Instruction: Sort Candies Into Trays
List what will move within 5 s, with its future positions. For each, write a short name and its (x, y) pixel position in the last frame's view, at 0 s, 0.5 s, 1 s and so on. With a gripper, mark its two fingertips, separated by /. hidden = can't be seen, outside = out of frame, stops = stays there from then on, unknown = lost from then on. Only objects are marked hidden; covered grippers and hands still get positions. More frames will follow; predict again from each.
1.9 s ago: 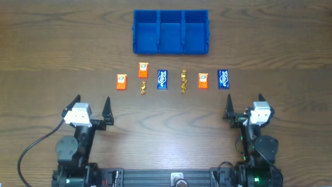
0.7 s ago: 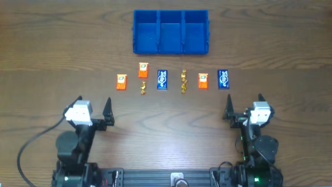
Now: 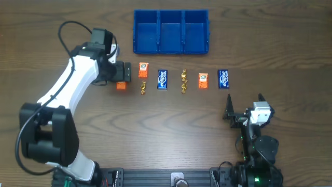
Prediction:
orange Tic Tac box: (121, 82) (121, 82) (122, 82) hidden hidden hidden hidden (147, 43) stops
robot's left gripper: (109, 71)/(132, 72) (116, 79)/(135, 80) (122, 79)/(129, 79) (134, 10)/(143, 9) (146, 25)/(154, 25) (145, 24)/(153, 24) (139, 16)/(159, 16) (134, 61)/(152, 61) (141, 69)/(157, 69) (140, 67)/(155, 68) (145, 68)/(152, 69)

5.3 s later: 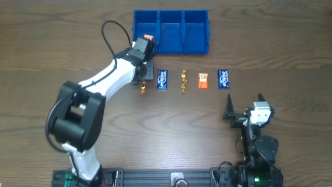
robot's left gripper: (144, 69)/(151, 69) (144, 6)/(154, 6) (144, 23)/(152, 22) (141, 24)/(156, 24) (179, 22)/(199, 22) (201, 70)/(216, 71) (201, 80)/(215, 80) (199, 82)/(214, 83) (205, 83)/(213, 83) (177, 23)/(188, 23) (140, 21)/(149, 21)

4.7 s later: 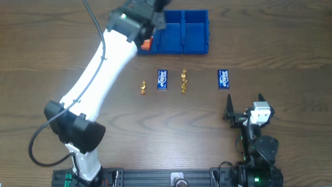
robot's left gripper: (148, 10)/(158, 9) (145, 26)/(153, 26) (146, 27)/(154, 27) (132, 17)/(156, 16) (60, 33)/(91, 30) (67, 81)/(96, 83) (83, 92)/(110, 96) stops
robot's right gripper: (230, 95)/(258, 94) (230, 95)/(258, 94) (230, 95)/(258, 94) (230, 95)/(258, 94) (230, 95)/(258, 94) (230, 95)/(258, 94) (230, 95)/(258, 94) (230, 95)/(258, 94) (232, 84)/(261, 83) (223, 67)/(250, 66) (212, 80)/(235, 78)

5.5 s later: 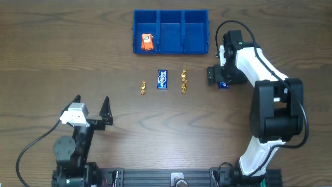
blue Eclipse gum pack: (223, 79) (223, 79) hidden hidden hidden hidden hidden (170, 41) stops
robot's right gripper: (212, 82)/(233, 81) (219, 81)/(227, 81) (215, 37)/(224, 36) (169, 20)/(177, 20) (167, 24)/(175, 24) (161, 27)/(186, 26) (157, 76)/(182, 76) (153, 84)/(176, 85) (154, 84)/(171, 84) (159, 84)/(165, 84) (170, 15)/(179, 15)

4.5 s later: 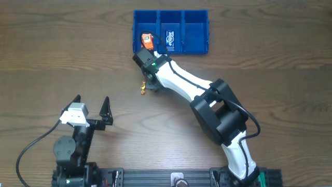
robot's right gripper: (159, 84)/(165, 84) (170, 15)/(179, 15) (168, 30)/(176, 29) (162, 26)/(188, 24) (134, 75)/(159, 71) (133, 86)/(156, 84) (136, 87)/(151, 86) (141, 88)/(146, 88) (160, 50)/(163, 50) (192, 21)/(195, 22) (187, 20)/(205, 21)

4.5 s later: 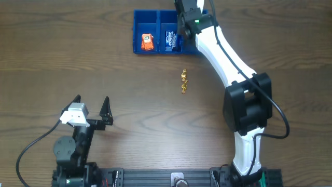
gold-wrapped candy: (184, 87) (184, 87) (184, 87) (184, 87) hidden hidden hidden hidden hidden (191, 28) (191, 28)
robot's right gripper: (192, 21)/(195, 22) (187, 20)/(205, 21) (179, 48)/(202, 48) (174, 81)/(192, 82) (175, 86)/(191, 88) (181, 86)/(186, 87) (187, 57)/(190, 57) (196, 11)/(199, 11) (185, 20)/(210, 18) (173, 70)/(197, 72) (175, 73)/(194, 76)

